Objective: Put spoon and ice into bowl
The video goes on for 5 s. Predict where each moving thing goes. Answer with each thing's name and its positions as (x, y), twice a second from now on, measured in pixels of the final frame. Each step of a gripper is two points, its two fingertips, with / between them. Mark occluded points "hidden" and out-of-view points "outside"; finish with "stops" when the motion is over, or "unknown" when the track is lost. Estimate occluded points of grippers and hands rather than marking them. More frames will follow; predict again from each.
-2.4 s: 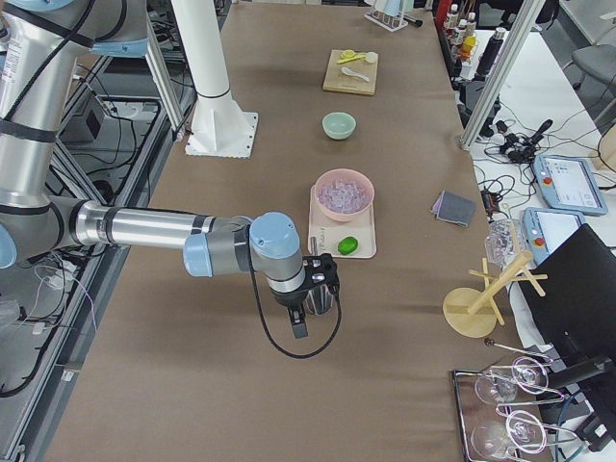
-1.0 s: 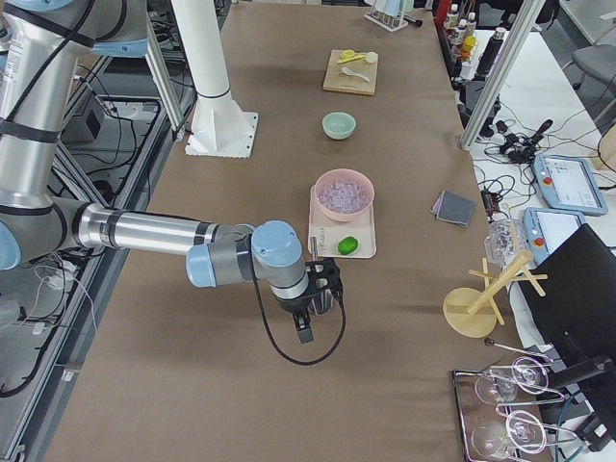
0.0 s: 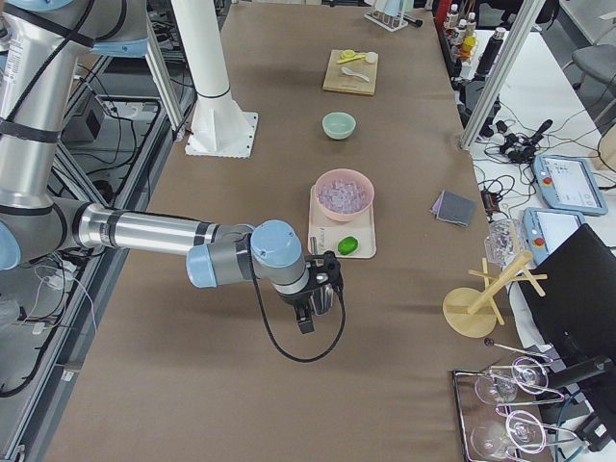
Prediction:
white spoon: (354, 74) (354, 74) (354, 74) (354, 74) (355, 74) (355, 75) (352, 80) (343, 98) (347, 115) (350, 124) (350, 124)
robot's left gripper: (333, 3)/(330, 5) (348, 23)/(342, 28) (358, 41)/(351, 49) (359, 64)/(352, 72) (357, 74)/(351, 80) (355, 76)/(352, 79) (358, 78)/(358, 79) (349, 97)/(349, 98) (342, 113)/(342, 114) (348, 109)/(342, 115) (349, 96)/(344, 102)
robot's right gripper: (302, 292)/(309, 325) (304, 289)/(312, 322) (317, 275)/(328, 306) (331, 255)/(344, 282) (331, 252)/(344, 279) (330, 252)/(343, 279) (330, 253)/(343, 281) (337, 244)/(350, 271) (342, 229)/(353, 256) (344, 214)/(353, 240) (350, 187)/(354, 210)

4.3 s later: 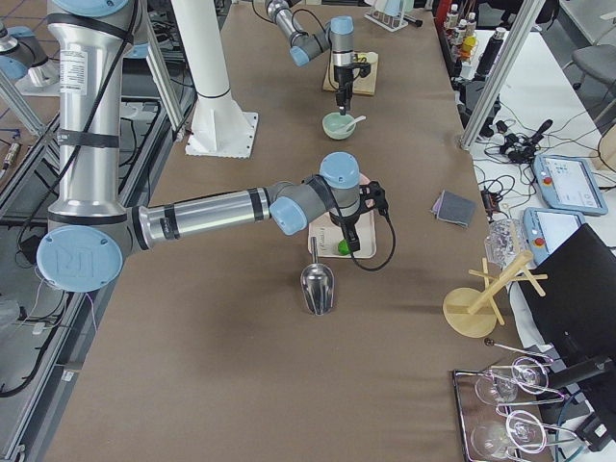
clear ice cube: hidden hidden (346, 195) (346, 195) (346, 195) (346, 195) (346, 195) (346, 195) (347, 195) (345, 175) (342, 148)
robot's left gripper: (345, 112)/(342, 116) (350, 103)/(344, 109) (347, 88)/(343, 94) (346, 86)/(343, 92) (347, 86)/(344, 92) (348, 85)/(345, 92) (348, 85)/(345, 92) (348, 85)/(345, 92) (348, 85)/(345, 92) (348, 85)/(345, 92) (350, 77)/(346, 83)
robot's right gripper: (342, 223)/(352, 250) (349, 199)/(355, 223) (347, 177)/(350, 197) (339, 175)/(344, 190) (337, 179)/(341, 194) (337, 182)/(343, 195) (339, 186)/(346, 198) (342, 189)/(347, 197) (344, 191)/(347, 196) (347, 183)/(350, 188) (351, 150)/(352, 156)

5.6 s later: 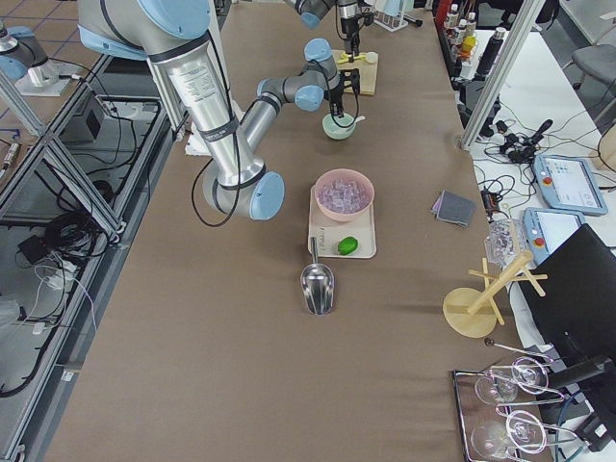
robot's left gripper: (355, 57)/(350, 63) (356, 55)/(351, 61) (356, 54)/(351, 61) (362, 32)/(358, 39) (358, 8)/(353, 14) (342, 5)/(338, 11) (338, 1)/(335, 8) outside stops
robot's right gripper: (341, 112)/(341, 117) (342, 107)/(342, 112) (337, 105)/(337, 122) (350, 144)/(354, 163) (363, 212)/(371, 236) (362, 271)/(373, 300) (358, 294)/(368, 327) (352, 300)/(360, 335) stops

